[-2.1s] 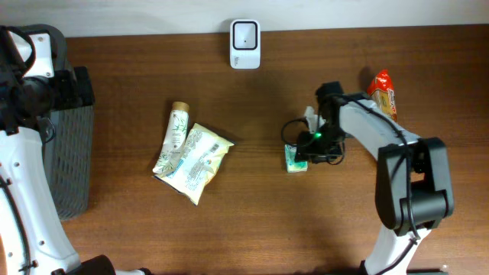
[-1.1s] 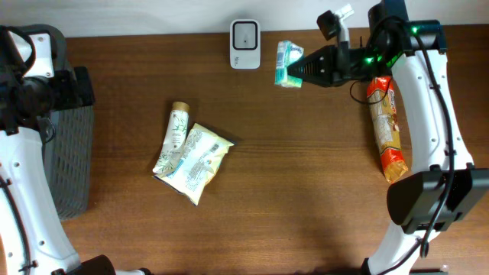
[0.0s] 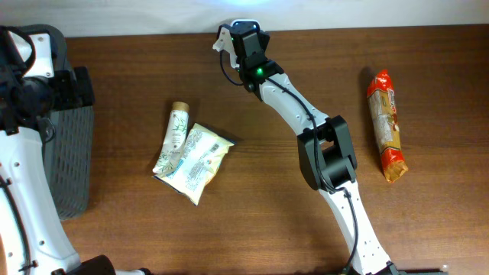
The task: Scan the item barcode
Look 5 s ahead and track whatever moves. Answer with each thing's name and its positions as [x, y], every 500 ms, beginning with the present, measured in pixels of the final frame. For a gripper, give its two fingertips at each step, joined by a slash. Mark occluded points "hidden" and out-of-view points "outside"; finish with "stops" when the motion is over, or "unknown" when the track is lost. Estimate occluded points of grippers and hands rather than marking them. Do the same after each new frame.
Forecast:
small teal tissue pack: hidden [348, 90] hidden [348, 125] [348, 125] [348, 125] hidden [348, 125] stops
pale yellow snack bag: [195, 163] [195, 163] [195, 163] [195, 163] [196, 164] [198, 164] [231, 154] [239, 136] [249, 140] [240, 138] [242, 135]
robot's right gripper: [252, 33]/[252, 32] [359, 94]/[359, 94] [355, 127]/[388, 136] [266, 123]/[299, 122] [225, 123]/[255, 120] [221, 150]/[226, 151] [223, 133]/[237, 132] [258, 143]/[278, 137] [239, 144]/[261, 144] [267, 145]/[294, 157] [246, 144]/[246, 144]

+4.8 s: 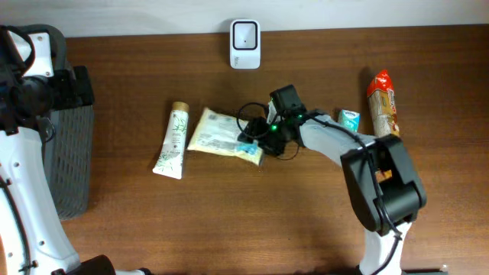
pale yellow snack bag: [227, 137] [258, 133] [260, 144] [260, 146] [252, 152] [273, 113] [294, 102] [260, 25] [259, 12] [259, 11] [296, 30]
robot's right gripper: [239, 141]/[256, 150] [268, 125]/[268, 125] [279, 136]/[283, 135] [259, 138]/[288, 135] [263, 139]/[266, 139] [288, 97]/[288, 97] [311, 85]/[311, 85] [253, 4]/[253, 4] [255, 4]/[255, 4] [252, 12]/[252, 12] [301, 25]/[301, 24]

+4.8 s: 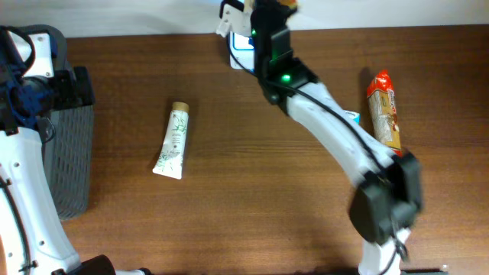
pale yellow snack bag: [271, 2] [344, 84] [384, 128] stops
white tube with gold cap: [173, 140] [173, 140] [173, 140] [173, 140] [207, 141] [232, 144] [243, 146] [251, 147] [242, 136] [269, 92] [275, 34]
robot's right gripper: outside [399, 95]/[402, 95] [379, 56]/[413, 69] [165, 129]/[193, 122] [182, 143]/[182, 143] [263, 142]/[267, 139] [225, 142]/[244, 133] [251, 148]/[265, 145] [250, 149]/[250, 149] [274, 95]/[274, 95] [284, 32]/[284, 32]

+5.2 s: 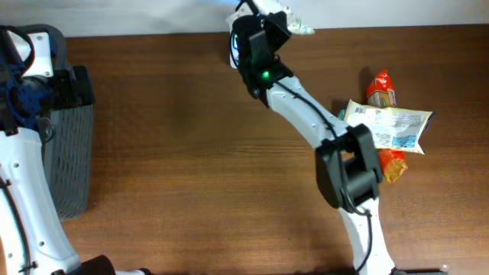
small teal tissue pack: [345, 124] [345, 124] [345, 124] hidden [358, 120] stops
pale yellow snack bag: [384, 128] [384, 128] [384, 128] [384, 128] [391, 128] stops
white tube with gold cap: [275, 15] [267, 34] [271, 23] [325, 137] [339, 136] [345, 135] stops
robot's left gripper: [40, 88]/[89, 81] [40, 88]/[89, 81] [40, 88]/[89, 81] [40, 88]/[89, 81] [40, 88]/[89, 81] [40, 88]/[89, 81] [40, 88]/[89, 81] [40, 88]/[89, 81] [102, 155]/[150, 155] [117, 173]/[160, 173] [117, 173]/[160, 173]
robot's right gripper: [281, 16]/[281, 16] [272, 35]/[272, 35] [280, 31]/[280, 31] [324, 142]/[325, 142] [352, 93]/[403, 95] [365, 105]/[414, 109] [347, 165]/[383, 166] stops

